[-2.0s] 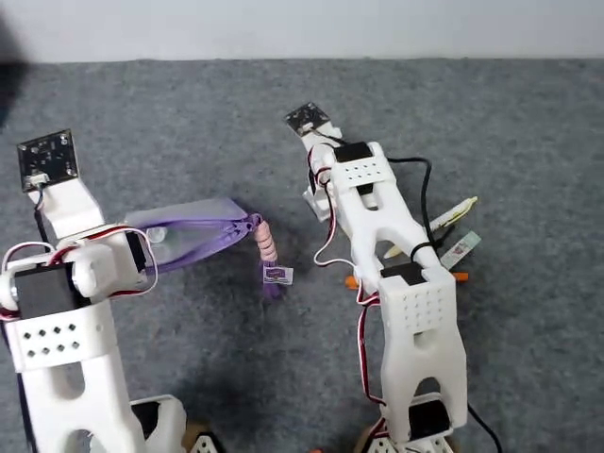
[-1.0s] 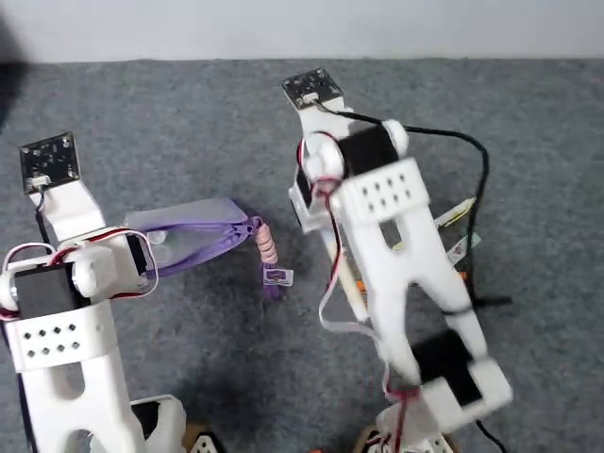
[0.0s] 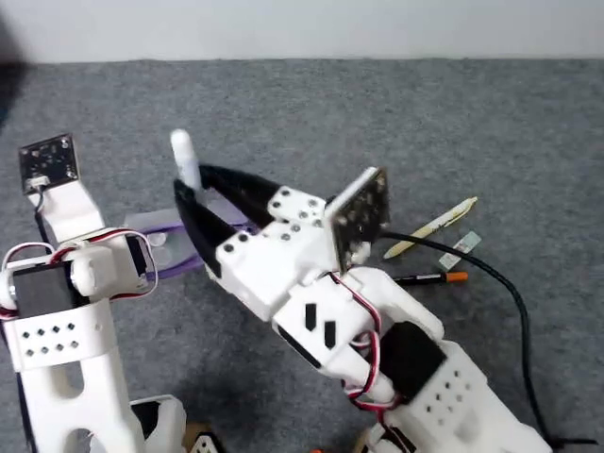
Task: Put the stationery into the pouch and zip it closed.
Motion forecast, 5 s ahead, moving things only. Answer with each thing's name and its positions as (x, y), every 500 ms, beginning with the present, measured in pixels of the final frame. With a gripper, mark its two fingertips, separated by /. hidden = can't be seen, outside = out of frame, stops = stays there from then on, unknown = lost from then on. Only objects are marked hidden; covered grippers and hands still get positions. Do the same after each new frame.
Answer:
white and cream pen: (194, 184) (158, 176) (170, 212) (183, 248) (176, 244) stops
orange and black marker: (407, 280) (407, 280) (407, 280) (407, 280) (407, 280) (407, 280) (407, 280) (406, 275) (407, 269) (359, 258) (277, 243)
right gripper: (177, 181)/(200, 169) (138, 167)/(159, 153) (162, 214)/(188, 189) (187, 261)/(217, 226) (298, 256)/(325, 241) (345, 282)/(370, 264) (358, 291)/(378, 265) (362, 295)/(381, 263) (371, 291)/(382, 270) (329, 271)/(338, 257) (250, 244)/(267, 229)

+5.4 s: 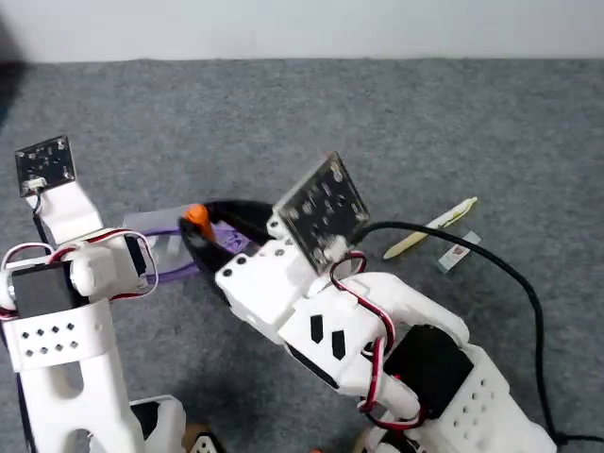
orange and black marker: (206, 229) (183, 218) (179, 231) (176, 241) stops
pale green eraser: (460, 250) (460, 250) (460, 250) (460, 250) (460, 250) hidden (452, 250) (431, 244) (409, 237) (349, 236) (269, 238)
right gripper: (181, 220)/(205, 205) (177, 213)/(200, 189) (208, 241)/(234, 207) (269, 254)/(293, 223) (398, 235)/(417, 233) (440, 234)/(465, 240) (447, 234)/(475, 243) (425, 228)/(450, 233) (403, 221)/(424, 224) (338, 223)/(358, 220) (253, 229)/(271, 218)

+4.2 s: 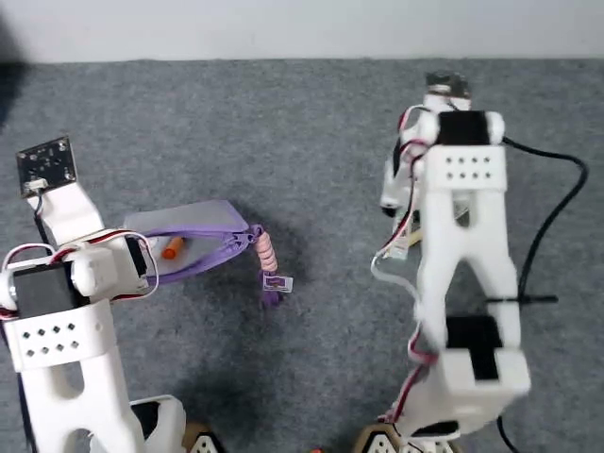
pale green eraser: (402, 235) (322, 237) (242, 239) (178, 241) (176, 241) (174, 245) (172, 251) hidden hidden hidden hidden
right gripper: (395, 219)/(415, 221) (310, 225)/(329, 219) (224, 231)/(243, 217) (156, 236)/(173, 216) (155, 238)/(171, 217) (169, 236)/(186, 210) (260, 215)/(279, 196) (383, 193)/(405, 197) (425, 202)/(458, 215) (437, 205)/(463, 217) (434, 204)/(448, 211)

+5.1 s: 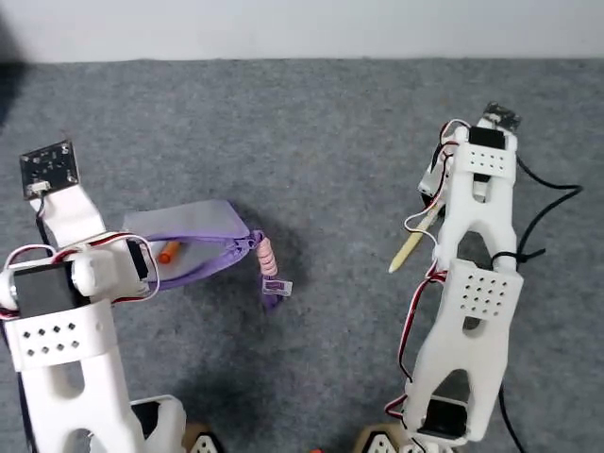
translucent pouch with purple zipper: (187, 243) (186, 228) (185, 214) (180, 192) (177, 181) stops
orange and black marker: (174, 245) (176, 233) (178, 221) hidden hidden hidden hidden hidden hidden hidden hidden
yellow click pen: (424, 226) (392, 224) (360, 221) (267, 177) (163, 109) (151, 124) (168, 154) (170, 156) (167, 146) (166, 143) (166, 149)
left gripper: (126, 266)/(133, 265) (122, 246)/(128, 245) (117, 225)/(124, 224) (112, 190)/(119, 189) (110, 172)/(117, 171) stops
right gripper: (433, 204)/(444, 210) (395, 195)/(407, 198) (356, 187)/(370, 186) (252, 138)/(270, 132) (141, 84)/(161, 72) (133, 113)/(148, 98) (164, 151)/(198, 113) (165, 149)/(189, 120) (148, 138)/(171, 110) (143, 130)/(171, 100) (146, 125)/(167, 107)

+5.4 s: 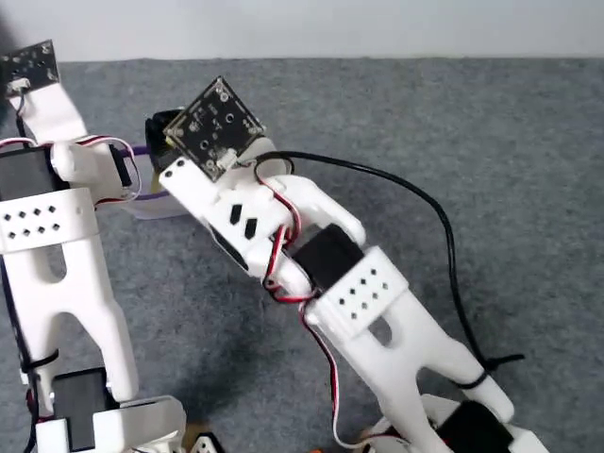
yellow click pen: (167, 154) (168, 154) (168, 155) (171, 158) (174, 162) (179, 167) (183, 171) hidden hidden hidden hidden
right gripper: (148, 121)/(164, 113) (157, 134)/(180, 115) (157, 137)/(186, 118) (154, 135)/(178, 121) (154, 136)/(176, 126) (158, 142)/(182, 133) (177, 156)/(204, 146) (220, 181)/(248, 170) (250, 200)/(279, 187) (249, 188)/(266, 180) (257, 169)/(276, 161)

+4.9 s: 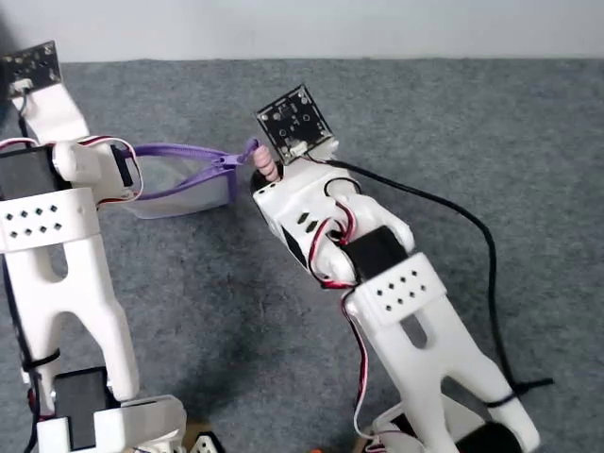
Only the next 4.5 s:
translucent pouch with purple zipper: (178, 182) (186, 184) (193, 186) (230, 204) (227, 221) (224, 223) (222, 224) (218, 223) (216, 224) (224, 215)
orange and black marker: hidden hidden hidden (235, 230) hidden hidden hidden hidden (223, 228) (228, 216)
yellow click pen: hidden hidden hidden (248, 238) hidden hidden hidden hidden (216, 235) (221, 224)
left gripper: (110, 174)/(117, 173) (85, 174)/(122, 159) (60, 175)/(127, 145) (73, 203)/(139, 178) (129, 232)/(195, 223) (167, 223)/(228, 223) (178, 210)/(227, 212) (174, 196)/(197, 195) (177, 208)/(189, 208) (180, 234)/(189, 234)
right gripper: (258, 172)/(277, 164) (257, 157)/(275, 149) (256, 143)/(274, 134) (262, 140)/(280, 122) (231, 159)/(247, 138) (226, 161)/(242, 141) (222, 165)/(238, 145) (221, 167)/(237, 146) (231, 147)/(245, 125) (264, 104)/(276, 89)

